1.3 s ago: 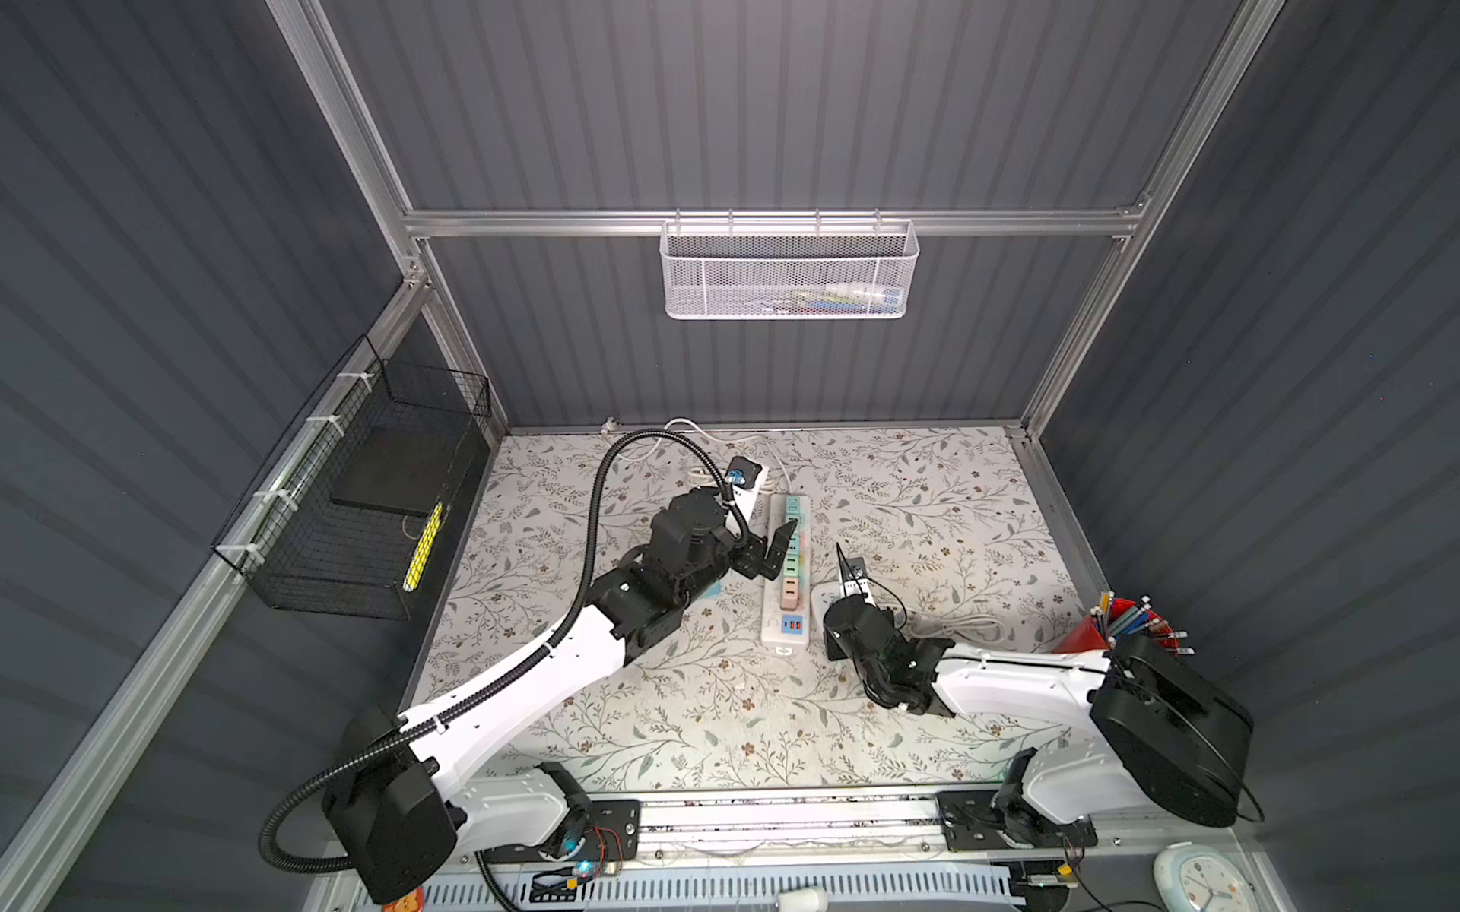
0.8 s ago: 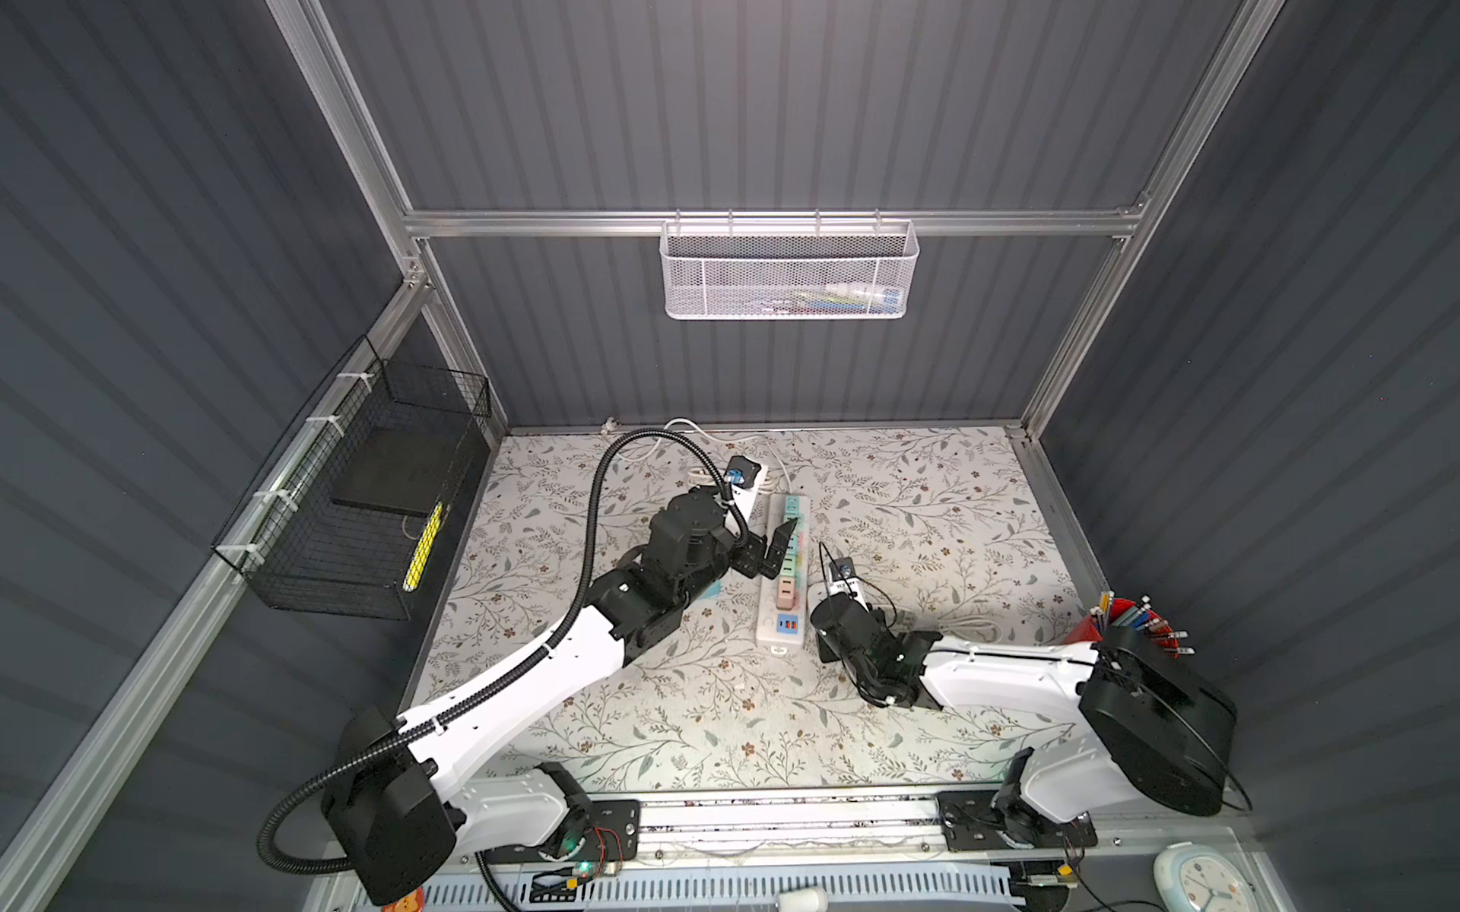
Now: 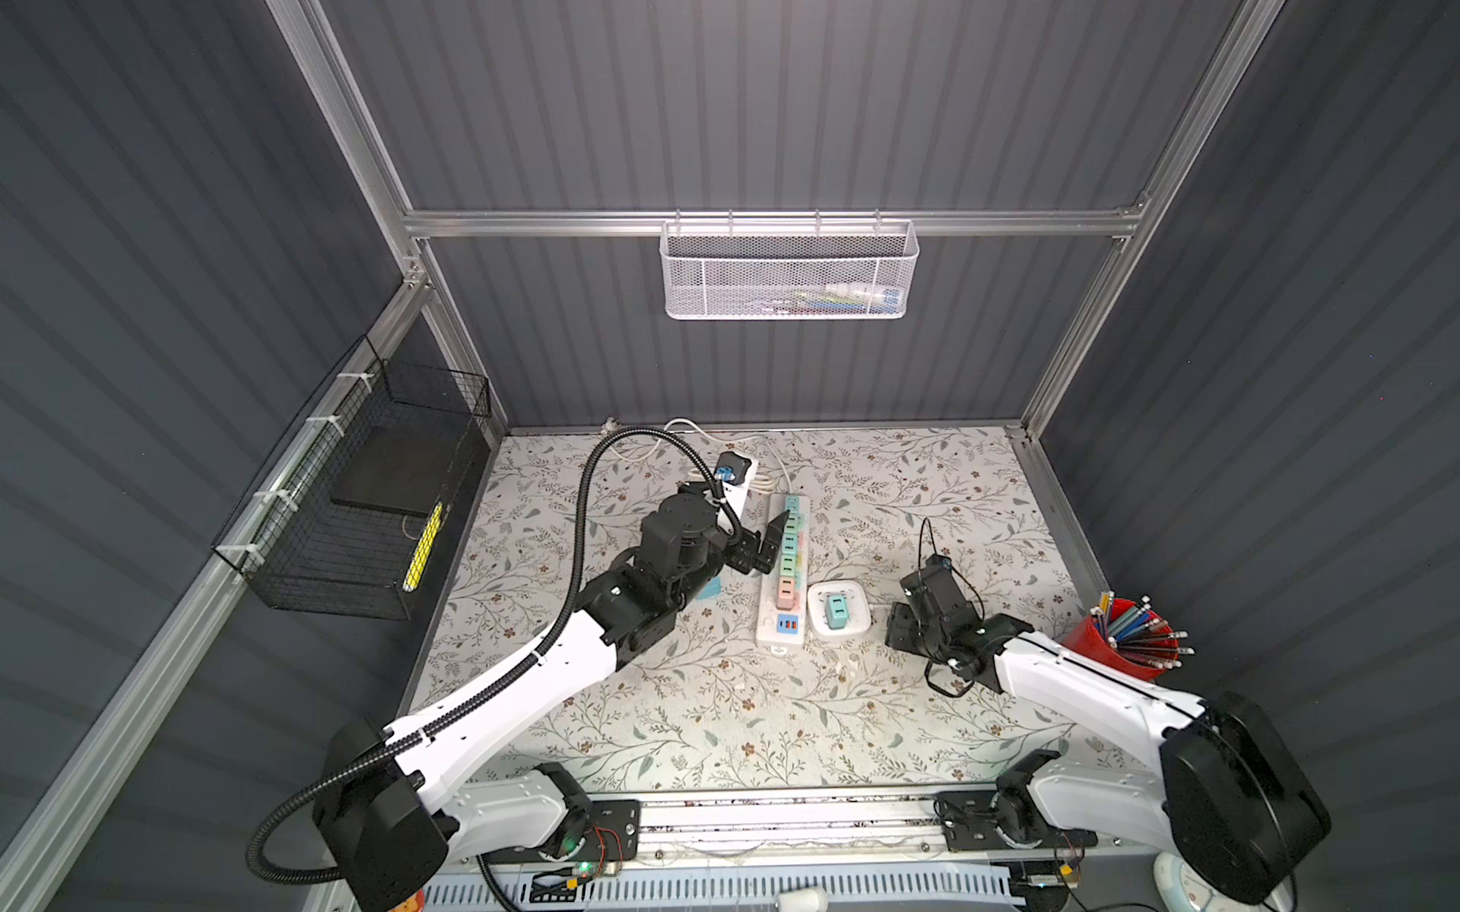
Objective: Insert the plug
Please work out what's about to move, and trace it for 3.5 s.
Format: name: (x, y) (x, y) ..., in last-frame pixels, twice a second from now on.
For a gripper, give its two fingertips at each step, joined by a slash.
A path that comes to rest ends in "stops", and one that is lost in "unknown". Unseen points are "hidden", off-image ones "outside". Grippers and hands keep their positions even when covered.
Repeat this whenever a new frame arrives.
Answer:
robot's left gripper: (727, 485)/(787, 515) (716, 482)/(778, 508) (701, 483)/(765, 505) (635, 507)/(706, 515) (613, 536)/(675, 546) (564, 567)/(620, 566) (563, 559)/(618, 555) (564, 555)/(618, 551)
robot's right gripper: (889, 620)/(922, 629) (898, 584)/(929, 598) (891, 529)/(925, 543) (925, 510)/(978, 523) (920, 517)/(978, 518) (935, 557)/(993, 557) (945, 550)/(1002, 554) (960, 533)/(1017, 543)

